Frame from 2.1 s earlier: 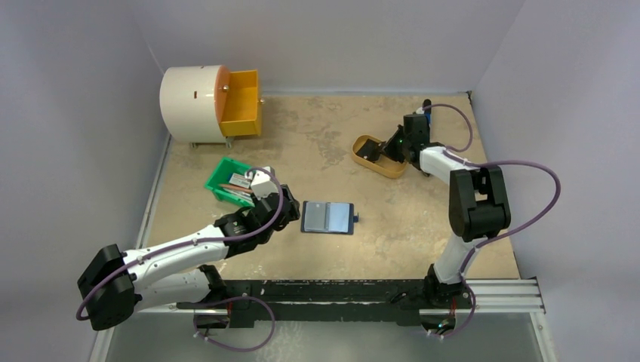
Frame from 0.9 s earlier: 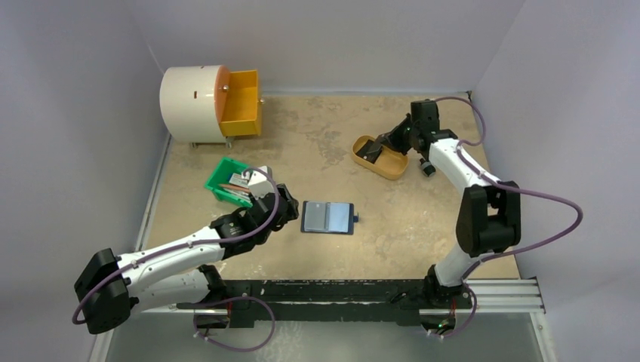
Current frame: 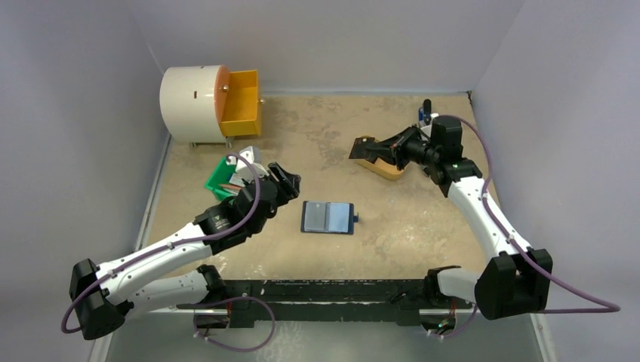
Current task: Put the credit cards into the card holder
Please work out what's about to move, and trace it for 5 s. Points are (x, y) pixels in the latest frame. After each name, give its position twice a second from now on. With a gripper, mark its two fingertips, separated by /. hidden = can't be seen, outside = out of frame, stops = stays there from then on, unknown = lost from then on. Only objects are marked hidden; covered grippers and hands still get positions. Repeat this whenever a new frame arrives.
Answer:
black credit card: (362, 149) (354, 175) (347, 201) (343, 210) (344, 207) (342, 211) (337, 217) (335, 220) (333, 221) (330, 220) (328, 219)
robot's left gripper: (284, 182)/(298, 177) (285, 188)/(299, 183) (288, 205)/(302, 203) (281, 214)/(293, 211) (285, 220)/(297, 218) (296, 223)/(306, 222) (290, 215)/(299, 214) (284, 218)/(292, 217) (285, 218)/(293, 217) (289, 220)/(296, 219) (292, 221)/(298, 220)
robot's right gripper: (368, 147)/(368, 147) (362, 158)/(362, 158) (352, 204)/(352, 204) (345, 209)/(345, 209) (348, 205)/(348, 205) (347, 207)/(347, 207) (341, 217)/(341, 217) (338, 217)/(338, 217) (338, 218)/(338, 218) (335, 217)/(335, 217) (332, 216)/(332, 216)

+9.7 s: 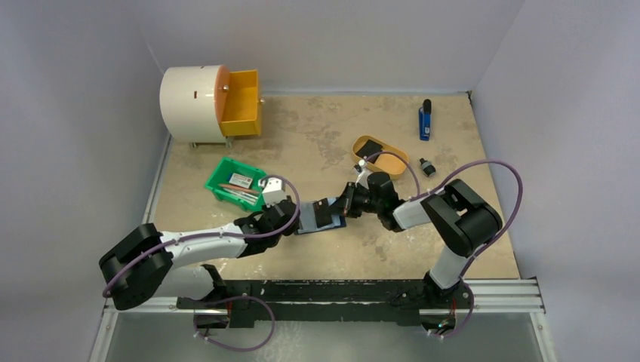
black credit card: (322, 213) (320, 212) (319, 212) (321, 213) (321, 212) (319, 211) (327, 205) (330, 192) (323, 181) (316, 175) (315, 180)
robot's left gripper: (290, 216)/(297, 215) (292, 217)/(296, 216) (293, 216)/(296, 216) (292, 216)/(295, 216) (292, 216)/(295, 215) (292, 216)/(295, 215) (289, 216)/(292, 216) (281, 195)/(300, 189) (282, 176)/(299, 170) (300, 175)/(311, 173) (312, 177)/(312, 177)
robot's right gripper: (326, 210)/(326, 210) (324, 208)/(324, 208) (323, 209)/(323, 209) (327, 211)/(327, 211) (326, 209)/(326, 209) (324, 209)/(324, 209) (329, 207)/(329, 207) (336, 193)/(336, 193) (326, 176)/(326, 176) stops

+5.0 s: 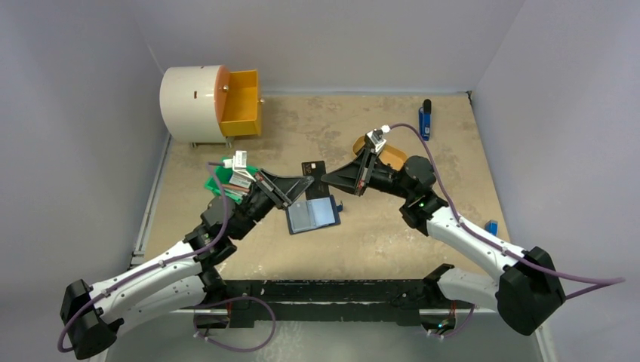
black credit card: (315, 180) (312, 177) (317, 179) (319, 180) (324, 194) (329, 208) (330, 211) (328, 215) (324, 215) stops
robot's left gripper: (312, 177)/(312, 177) (309, 176)/(310, 176) (314, 177)/(314, 177) (317, 176)/(317, 176) (290, 198)/(299, 194) (275, 224)/(288, 220) (288, 215)/(295, 213) (289, 214)/(296, 213) (285, 216)/(292, 214) (282, 215)/(288, 214) (282, 217)/(287, 216)
robot's right gripper: (322, 178)/(322, 178) (326, 181)/(326, 182) (326, 183)/(326, 183) (326, 181)/(326, 181) (331, 185)/(331, 185) (332, 207)/(332, 207) (333, 211)/(333, 211) (331, 216)/(331, 216) (328, 214)/(328, 214) stops

